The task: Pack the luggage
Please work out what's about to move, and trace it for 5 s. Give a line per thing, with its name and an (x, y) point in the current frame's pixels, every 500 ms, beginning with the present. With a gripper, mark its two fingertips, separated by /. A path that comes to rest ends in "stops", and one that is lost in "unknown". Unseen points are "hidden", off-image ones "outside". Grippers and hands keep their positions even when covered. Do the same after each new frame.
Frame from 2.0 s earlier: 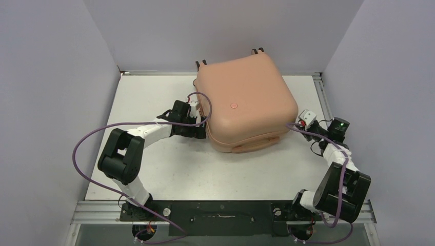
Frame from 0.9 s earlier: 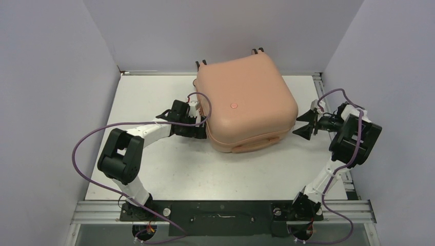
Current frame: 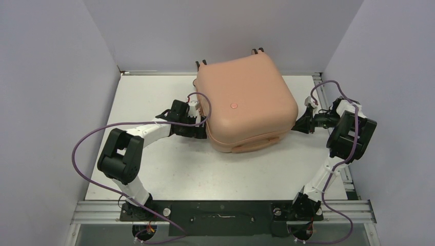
robot's left gripper: (191, 135)/(206, 137) (191, 135)/(206, 137) (191, 135)/(206, 137) (190, 134)/(205, 136) (180, 125)/(196, 126) (180, 125)/(196, 126) (180, 125)/(196, 126) (180, 126)/(195, 126) (181, 126)/(196, 126) (184, 127)/(199, 127) (187, 130)/(203, 132)
robot's right gripper: (291, 127)/(291, 126) (295, 130)/(295, 130) (297, 131)/(298, 129) (306, 127)/(322, 116) (306, 129)/(324, 119) (291, 140)/(306, 131) (292, 129)/(306, 122) (296, 123)/(296, 123) (298, 128)/(298, 128) (297, 130)/(298, 129) (301, 136)/(301, 135)

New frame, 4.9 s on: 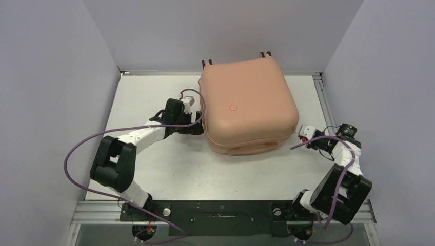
robot's left gripper: (187, 130)/(203, 131) (190, 125)/(206, 128) (206, 98)/(220, 114) (235, 123)/(238, 143) (242, 127)/(244, 144) (245, 125)/(249, 140) (248, 124)/(253, 138) (258, 129)/(264, 145) (262, 137)/(266, 152) (263, 135)/(267, 149) (257, 135)/(260, 153)
robot's right gripper: (300, 135)/(300, 135) (303, 141)/(304, 140) (300, 139)/(300, 138) (300, 131)/(301, 131) (305, 134)/(305, 134) (303, 136)/(303, 136) (301, 137)/(301, 137) (300, 138)/(301, 138) (296, 142)/(296, 141) (292, 144)/(292, 143) (291, 143)/(291, 143)

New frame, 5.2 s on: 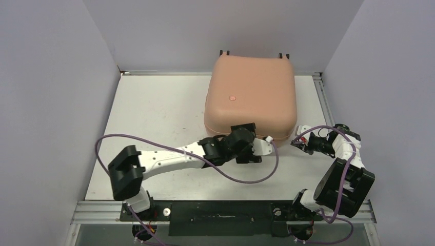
pink hard-shell suitcase: (251, 102) (251, 102) (250, 102) (250, 102) (251, 103) (255, 103) (265, 102) (269, 105) (274, 108) (275, 107) (273, 99)
robot's left gripper: (244, 129)/(248, 150) (176, 97)/(193, 109) (175, 106)/(191, 112) (187, 112)/(203, 115) (190, 115)/(206, 117) (193, 116)/(209, 118) (207, 126)/(222, 128) (208, 127)/(224, 128) (213, 129)/(228, 131) (214, 130)/(230, 132) (224, 134)/(238, 136)
robot's right gripper: (291, 143)/(291, 143) (290, 143)/(291, 143) (289, 144)/(289, 143) (288, 144)/(288, 144) (284, 147)/(284, 146) (284, 145)/(284, 145) (304, 139)/(304, 139) (303, 143)/(303, 143) (310, 148)/(310, 148) (311, 145)/(311, 145) (314, 122)/(314, 122)

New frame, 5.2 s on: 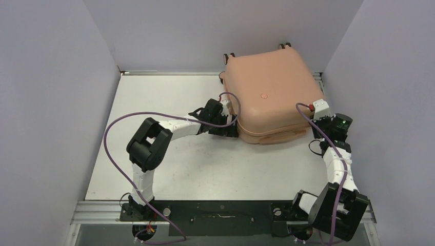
pink hard-shell suitcase: (272, 95) (276, 97) (281, 99) stops
robot's left gripper: (223, 135)/(238, 137) (224, 135)/(238, 137) (229, 136)/(243, 139) (230, 136)/(244, 138) (232, 138)/(245, 140) (224, 130)/(232, 134) (197, 99)/(209, 101) (192, 86)/(205, 88) (190, 96)/(203, 98) (190, 98)/(203, 101) (188, 99)/(201, 102)
robot's right gripper: (314, 124)/(314, 124) (300, 134)/(301, 134) (281, 135)/(281, 135) (263, 137)/(263, 137) (256, 149)/(260, 136) (261, 146)/(263, 125) (272, 129)/(284, 111) (310, 67)/(331, 71) (297, 58)/(314, 66) (261, 65)/(280, 63) (292, 58)/(308, 60)

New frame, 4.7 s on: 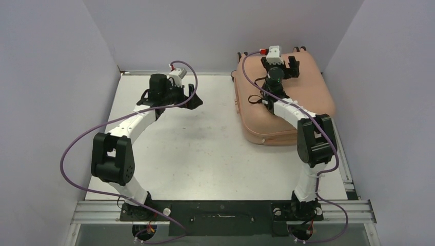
pink hard-shell suitcase: (283, 98) (283, 98) (283, 98) (283, 98) (283, 98) (283, 98) (283, 98) (283, 98) (281, 99) (268, 106) (254, 113)
robot's left gripper: (188, 99)/(202, 102) (188, 98)/(201, 102) (211, 72)/(224, 75) (222, 69)/(231, 66) (229, 67)/(236, 62) (231, 75)/(237, 70) (232, 76)/(236, 71) (223, 83)/(227, 76) (172, 80)/(177, 74) (148, 92)/(153, 85) (139, 90)/(145, 84)
robot's right gripper: (280, 63)/(297, 62) (297, 70)/(311, 72) (300, 81)/(316, 81) (279, 93)/(295, 86) (268, 99)/(281, 88) (269, 111)/(279, 97) (277, 150)/(279, 137) (277, 151)/(280, 139) (278, 147)/(279, 141) (275, 142)/(276, 141) (249, 150)/(249, 147)

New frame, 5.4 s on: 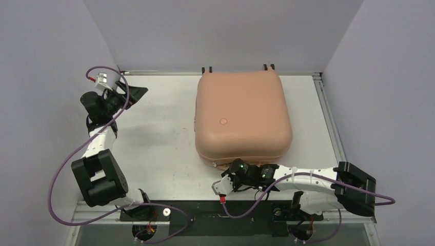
pink hard-shell suitcase: (243, 119) (231, 122) (231, 117) (231, 113) (229, 110) (226, 104) stops
robot's left gripper: (138, 94)/(146, 89) (140, 96)/(148, 90) (151, 85)/(159, 79) (167, 64)/(176, 59) (187, 78)/(194, 72) (177, 93)/(182, 86) (174, 96)/(179, 89) (162, 86)/(172, 87) (156, 90)/(162, 108) (169, 110)/(166, 129) (173, 109)/(170, 127)
robot's right gripper: (233, 170)/(232, 167) (247, 171)/(245, 168) (271, 168)/(267, 153) (282, 141)/(288, 126) (275, 128)/(285, 117) (281, 93)/(295, 87) (299, 123)/(311, 114) (275, 138)/(282, 127) (270, 140)/(275, 128) (269, 140)/(272, 132) (269, 137)/(270, 132)

